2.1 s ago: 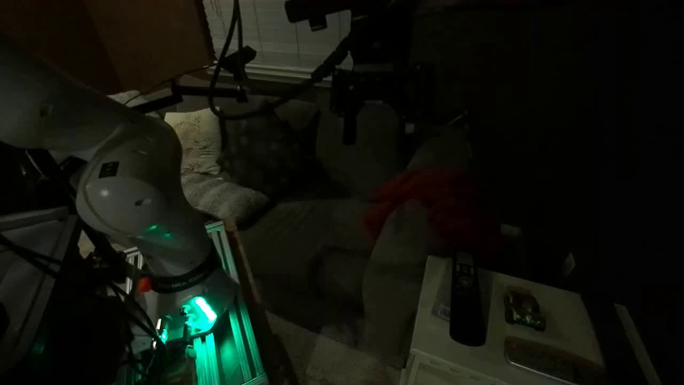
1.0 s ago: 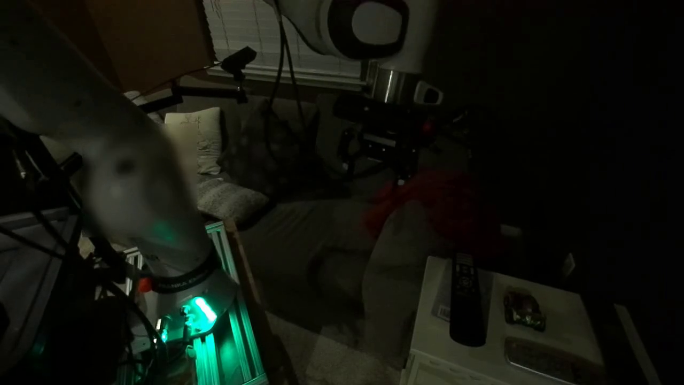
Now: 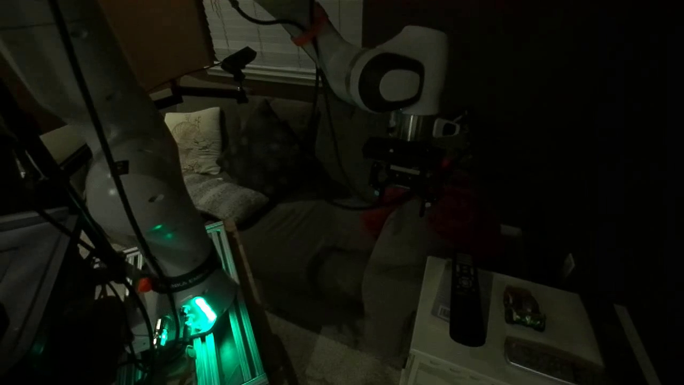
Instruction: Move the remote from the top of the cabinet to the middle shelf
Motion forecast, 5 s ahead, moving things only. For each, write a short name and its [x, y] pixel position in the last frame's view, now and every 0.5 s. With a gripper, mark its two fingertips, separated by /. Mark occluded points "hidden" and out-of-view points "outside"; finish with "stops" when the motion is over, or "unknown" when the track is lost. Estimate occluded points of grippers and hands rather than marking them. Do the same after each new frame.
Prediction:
gripper: [422, 212]/[384, 203] [459, 244]/[421, 233] [459, 246]/[422, 234] [478, 280]/[437, 254] [482, 285]/[440, 257] [504, 294]/[455, 269] [480, 291]/[433, 271] [484, 282]/[438, 264] [483, 288]/[439, 275] [500, 297]/[454, 289] [492, 310]/[447, 302]

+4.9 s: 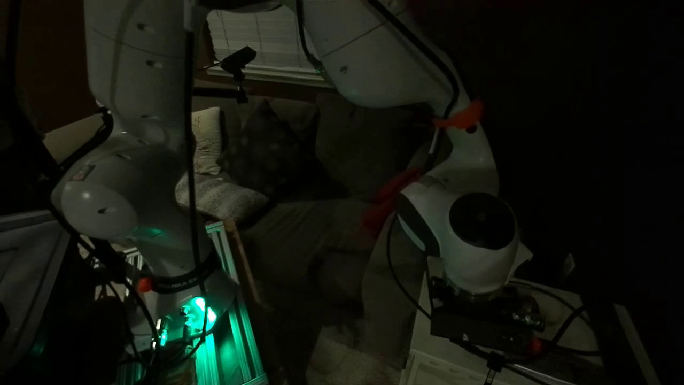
black remote control: [466, 299] [467, 299] [468, 299] [471, 301] [485, 306] [486, 307] [486, 306] [487, 303] [494, 301] [508, 306] [518, 325]
gripper: [493, 309]/[447, 301] [497, 310]/[452, 303] [501, 310]/[455, 306] [508, 315]/[461, 314] [507, 305]/[462, 309] [512, 311]/[466, 315] [515, 313]/[469, 319] [509, 306]/[465, 312] [496, 282]/[471, 286] [503, 290]/[490, 292] [542, 318]/[525, 317]

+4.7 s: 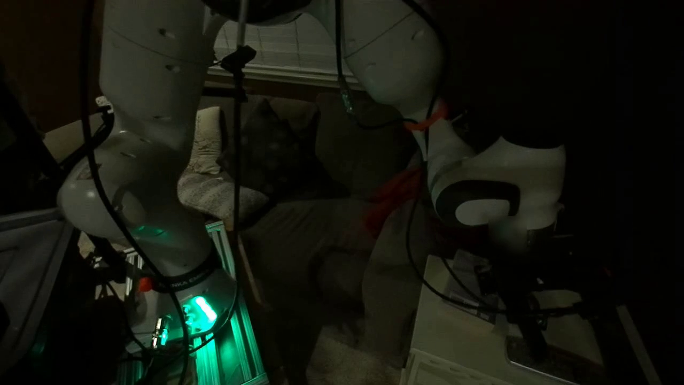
black remote control: [514, 308] [521, 340] hidden hidden hidden hidden hidden hidden hidden hidden hidden
gripper: [519, 301]/[505, 301] [542, 343]/[524, 340] outside outside outside outside outside outside outside outside outside

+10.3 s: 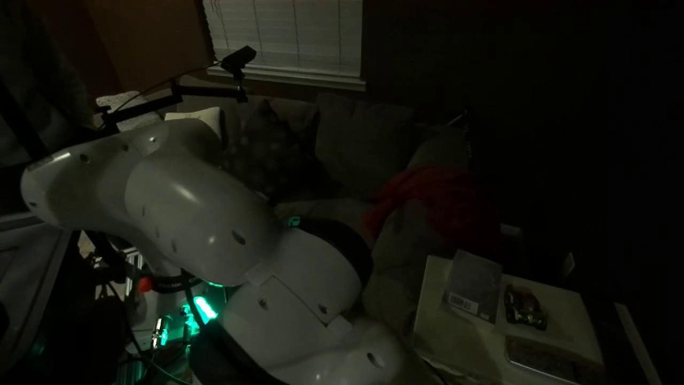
gripper: outside outside outside outside outside outside outside/[464, 382] outside/[458, 378] outside/[454, 371] outside outside

